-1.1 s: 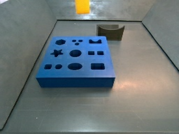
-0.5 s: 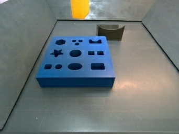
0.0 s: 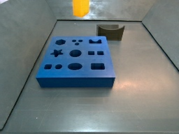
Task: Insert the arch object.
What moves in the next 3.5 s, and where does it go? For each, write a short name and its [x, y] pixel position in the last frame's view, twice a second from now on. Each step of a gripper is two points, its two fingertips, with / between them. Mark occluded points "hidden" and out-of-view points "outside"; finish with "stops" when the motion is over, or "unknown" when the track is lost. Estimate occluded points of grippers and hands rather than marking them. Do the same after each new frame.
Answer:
yellow arch block: [81, 6] [82, 6] [89, 7] [95, 12] [97, 21] [97, 27] [97, 33] [96, 36]
robot gripper: outside outside outside outside [98, 18]/[97, 14] [98, 24]/[97, 21] [97, 31]/[97, 27] [97, 34]/[97, 31]

